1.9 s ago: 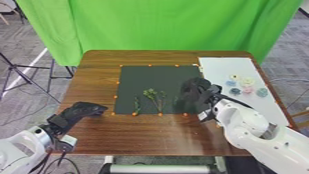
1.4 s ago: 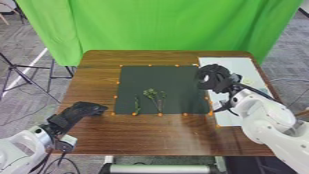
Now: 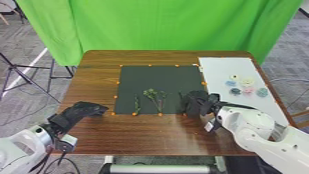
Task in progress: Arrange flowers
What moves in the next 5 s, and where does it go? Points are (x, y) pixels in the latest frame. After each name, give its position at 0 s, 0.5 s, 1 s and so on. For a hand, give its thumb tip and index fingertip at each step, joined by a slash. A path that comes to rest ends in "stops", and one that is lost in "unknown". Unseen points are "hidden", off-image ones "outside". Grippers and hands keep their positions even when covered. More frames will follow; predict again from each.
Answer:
dark blue-gray flower: (235, 91) (235, 91) (235, 91) (235, 91) (235, 91) hidden hidden hidden (122, 87) (123, 98) (126, 99)
pink flower: (248, 90) (248, 90) hidden hidden hidden hidden hidden hidden hidden (254, 97) (254, 97)
left robot hand: (102, 114)/(109, 108) (102, 114)/(109, 108) (103, 114)/(109, 108) (103, 114)/(110, 108) (103, 114)/(110, 108) (103, 113)/(110, 107) (91, 108)/(97, 102) (76, 101)/(82, 95) (67, 95)/(73, 89) (77, 94)/(83, 89) (80, 94)/(87, 89)
right robot hand: (184, 110)/(182, 105) (188, 100)/(184, 94) (205, 87)/(204, 80) (221, 83)/(221, 77) (229, 90)/(229, 85) (231, 93)/(233, 89) (197, 91)/(197, 87) (154, 87)/(152, 84) (118, 90)/(114, 86) (119, 100)/(115, 95) (121, 100)/(118, 96)

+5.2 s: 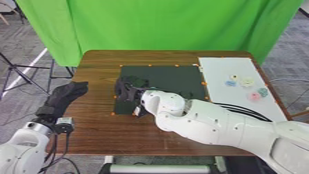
pink flower: (254, 97) (254, 97) hidden hidden (254, 97) (254, 98) (258, 103) hidden hidden hidden hidden
left robot hand: (81, 94)/(88, 89) (82, 95)/(89, 90) (80, 96)/(86, 91) (79, 98)/(86, 93) (80, 101)/(87, 97) (82, 103)/(88, 98) (83, 104)/(90, 99) stops
right robot hand: (121, 100)/(117, 96) (122, 101)/(116, 93) (130, 72)/(122, 57) (183, 54)/(181, 38) (250, 58)/(255, 45) (243, 102)/(246, 94) (242, 99)/(245, 91) (245, 103)/(246, 95) (248, 108)/(248, 101) (251, 114)/(250, 107) (237, 98)/(235, 93)

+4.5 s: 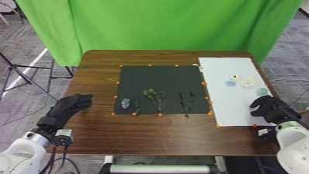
pink flower: hidden hidden (231, 85) (172, 84) (138, 60) (136, 73) (134, 86) hidden hidden hidden (139, 90)
left robot hand: (85, 107)/(92, 102) (84, 105)/(90, 101) (82, 103)/(89, 99) (80, 102)/(87, 98) (81, 102)/(87, 98) (80, 95)/(87, 90) (80, 88)/(87, 83) (81, 88)/(88, 84) stops
right robot hand: (251, 114)/(250, 107) (237, 98)/(235, 93) (224, 83)/(221, 80) (168, 84)/(164, 80) (133, 61)/(128, 58) (131, 74)/(127, 70) (130, 87)/(126, 83) (133, 87)/(129, 82) (133, 89)/(129, 84) (133, 90)/(128, 83) (133, 85)/(127, 72)

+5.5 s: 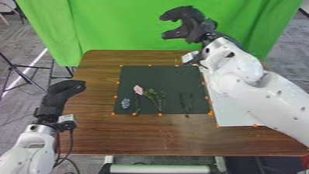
teal flower: hidden (262, 92) (262, 92) (262, 93) (261, 96) (243, 77) (192, 66) (160, 71) (150, 81) (148, 88) (147, 89)
left robot hand: (79, 92)/(86, 87) (78, 94)/(85, 90) (81, 96)/(88, 91) (81, 97)/(88, 93) (82, 98)/(88, 94) (81, 98)/(88, 94) (81, 97)/(88, 93) (82, 96)/(89, 92) (83, 95)/(91, 91) (85, 96)/(92, 91) (86, 96)/(93, 92)
right robot hand: (162, 36)/(160, 18) (253, 44)/(259, 31) (257, 80)/(263, 72) (256, 94)/(260, 88) (256, 99)/(258, 94) (239, 80)/(240, 75) (190, 68)/(189, 62) (159, 73)/(157, 67) (149, 82)/(146, 77) (146, 89)/(144, 83) (146, 92)/(143, 85)

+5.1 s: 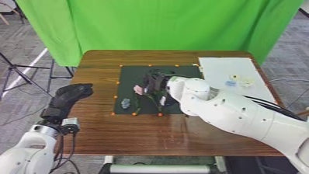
light blue flower: (231, 83) (231, 83) (231, 83) hidden hidden hidden (229, 79) (213, 69) (172, 70) (158, 85) (158, 85)
right robot hand: (146, 92)/(143, 85) (150, 89)/(144, 79) (167, 70)/(165, 56) (194, 52)/(197, 35) (207, 66)/(210, 53) (220, 80)/(222, 72) (225, 82)/(226, 78) (212, 70)/(212, 66) (173, 71)/(173, 66) (158, 87)/(156, 81) (157, 87)/(156, 81)

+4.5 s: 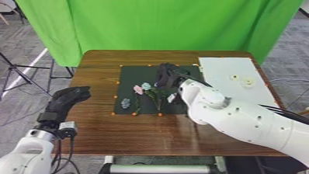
large cream flower: (247, 82) (247, 82) (247, 82) hidden hidden hidden (247, 82) (247, 82) (232, 75) (218, 68) (201, 65)
right robot hand: (158, 87)/(156, 81) (157, 87)/(156, 81) (157, 88)/(155, 80) (163, 75)/(162, 66) (171, 58)/(171, 50) (196, 52)/(199, 43) (231, 66)/(236, 57) (240, 87)/(245, 79) (227, 78)/(231, 71) (215, 70)/(217, 64) (199, 65)/(200, 60)

